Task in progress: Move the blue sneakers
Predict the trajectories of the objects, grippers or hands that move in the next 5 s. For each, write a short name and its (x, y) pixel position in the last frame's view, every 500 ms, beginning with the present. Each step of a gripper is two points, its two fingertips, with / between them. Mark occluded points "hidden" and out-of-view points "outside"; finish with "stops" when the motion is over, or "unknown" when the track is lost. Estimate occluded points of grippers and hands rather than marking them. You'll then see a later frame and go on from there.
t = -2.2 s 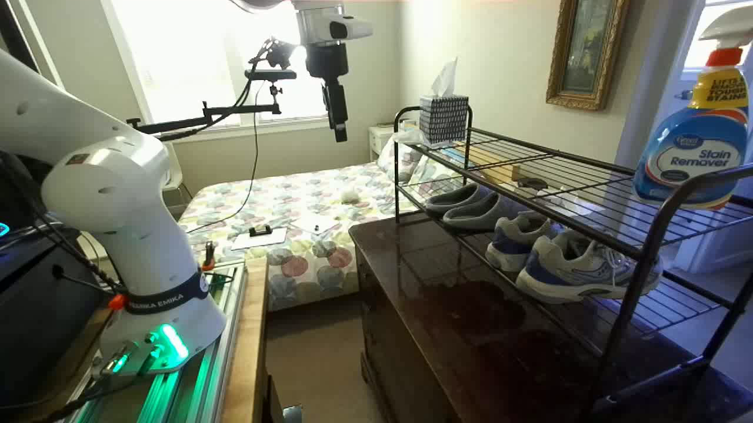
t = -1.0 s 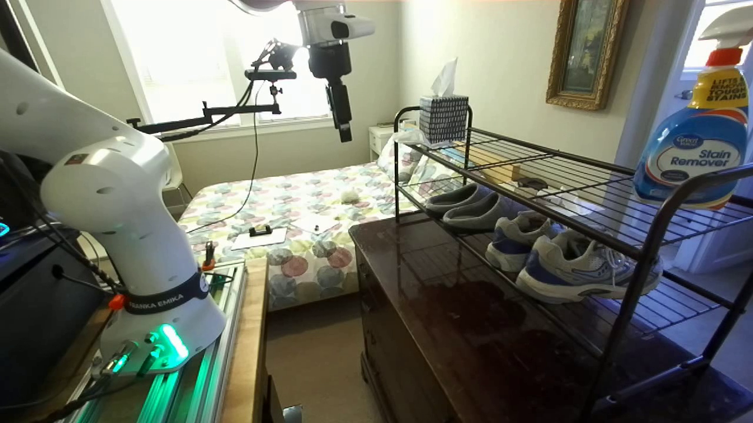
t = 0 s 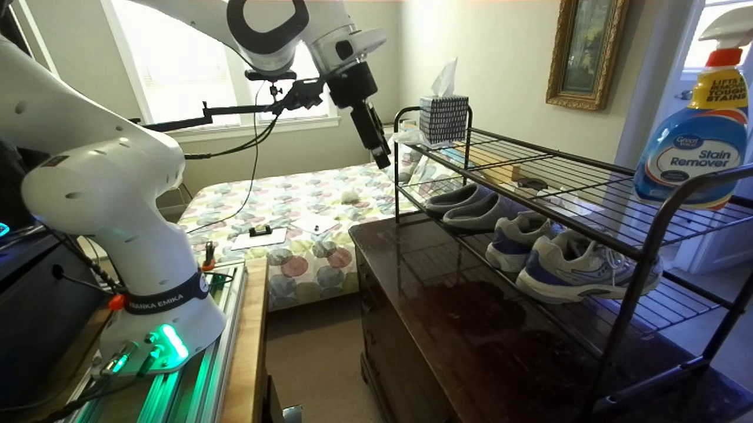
gripper: (387, 166)/(388, 155) (385, 184)/(389, 171) (409, 175)/(409, 160) (424, 223)/(419, 205) (421, 251)/(414, 231) (447, 231)/(435, 211) (461, 241)/(447, 219) (461, 254)/(448, 229) (470, 247)/(454, 223) (476, 227)/(457, 209) (469, 232)/(453, 214)

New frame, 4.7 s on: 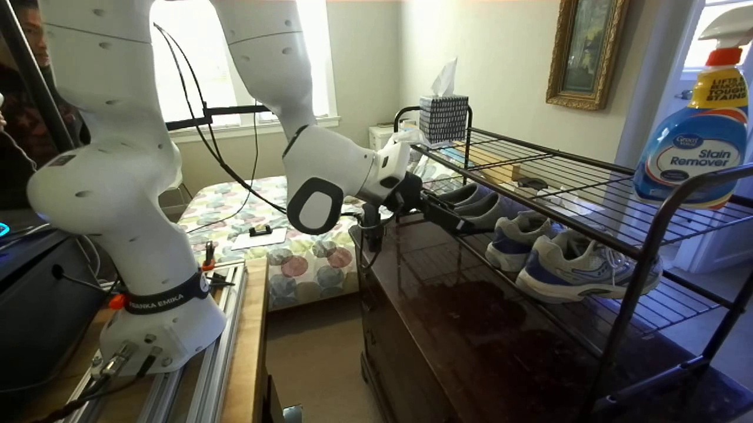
gripper: (470, 226)/(452, 210) (472, 237)/(457, 218) (478, 233)/(462, 214) (512, 212)/(484, 199) (537, 221)/(503, 205) (536, 226)/(503, 208) (542, 232)/(511, 212) (543, 226)/(511, 208) (536, 227)/(505, 210) (555, 222)/(523, 207) (550, 228)/(518, 215)

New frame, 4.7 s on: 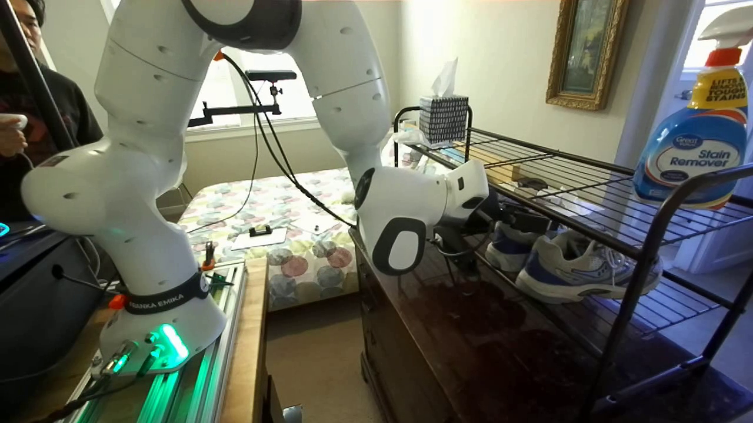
blue and white sneaker: (584, 268) (584, 268) (584, 269) (582, 268) (581, 266) (574, 259) (568, 253) (566, 260) (561, 272) stops
gripper: (553, 223)/(521, 209) (549, 230)/(517, 217) (552, 234)/(520, 221) (555, 239)/(522, 225) (550, 241)/(525, 231) (536, 239)/(528, 236) (531, 240)/(531, 240) (544, 244)/(544, 244) (544, 248)/(544, 248) (523, 236)/(523, 236) (514, 237)/(501, 230)

